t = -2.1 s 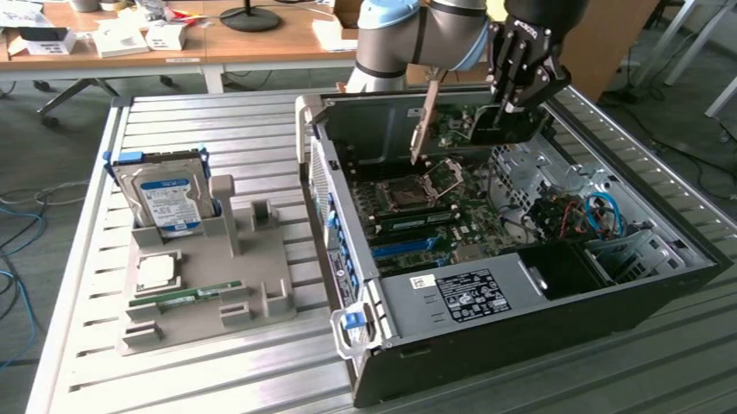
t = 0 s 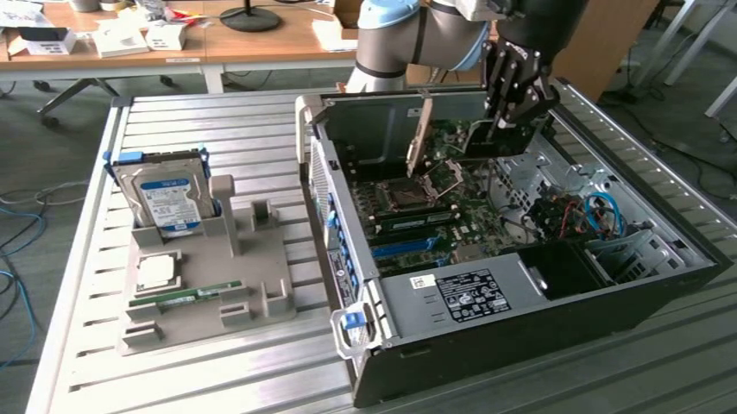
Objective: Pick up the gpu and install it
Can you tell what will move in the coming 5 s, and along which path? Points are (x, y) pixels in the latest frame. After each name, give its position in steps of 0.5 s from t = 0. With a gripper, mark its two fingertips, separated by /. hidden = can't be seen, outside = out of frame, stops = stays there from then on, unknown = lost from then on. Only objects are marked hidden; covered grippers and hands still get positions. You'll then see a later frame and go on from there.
graphics card with metal bracket: (474, 133) (472, 138) (471, 140) (469, 143) (467, 148) (466, 152) stops
gripper: (489, 130)/(494, 138) (486, 135)/(492, 143) (486, 136)/(491, 144) (485, 138)/(491, 146) (483, 143)/(489, 151) (481, 148)/(487, 156) stops

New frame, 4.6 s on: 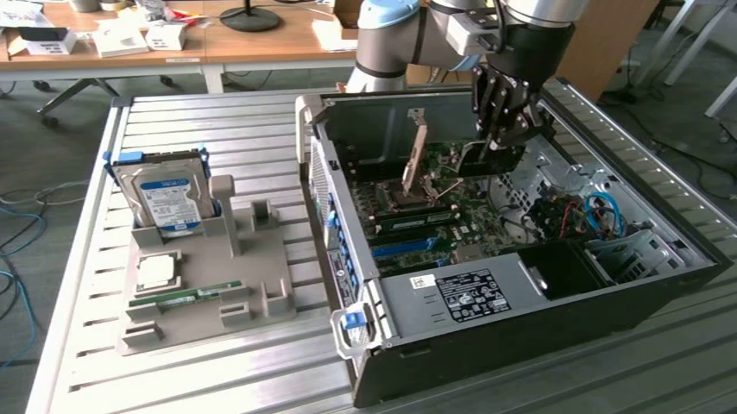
graphics card with metal bracket: (465, 155) (464, 155) (464, 157) (463, 160) (461, 163) (458, 167) (458, 169) (456, 171) stops
gripper: (481, 150)/(486, 158) (480, 150)/(486, 158) (480, 152)/(485, 160) (479, 154)/(484, 162) (477, 158)/(483, 166) (476, 162)/(481, 170) (474, 165)/(479, 173) (474, 166)/(479, 174) (473, 166)/(478, 174) stops

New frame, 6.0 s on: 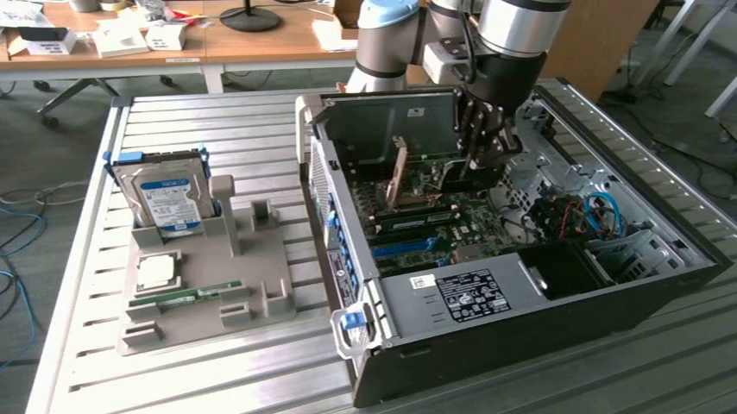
gripper: (463, 168)/(468, 176) (461, 168)/(466, 176) (462, 169)/(467, 178) (464, 172)/(469, 180) (465, 173)/(470, 181) (465, 173)/(469, 182) (464, 174)/(469, 182) (463, 175)/(468, 184) (463, 175)/(468, 184) (461, 179)/(466, 188) (460, 183)/(465, 191)

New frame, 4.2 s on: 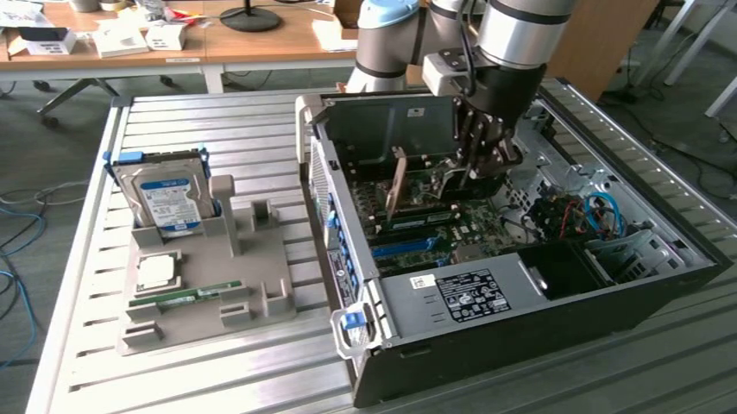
graphics card with metal bracket: (446, 183) (444, 185) (443, 187) (441, 190) (440, 191) (440, 191) (441, 193) (441, 195) (440, 198) stops
gripper: (462, 176)/(467, 185) (461, 181)/(466, 189) (460, 183)/(465, 191) (458, 183)/(463, 191) (456, 184)/(461, 192) (456, 184)/(461, 192) (457, 186)/(462, 195) (458, 188)/(463, 196) (457, 190)/(462, 199) stops

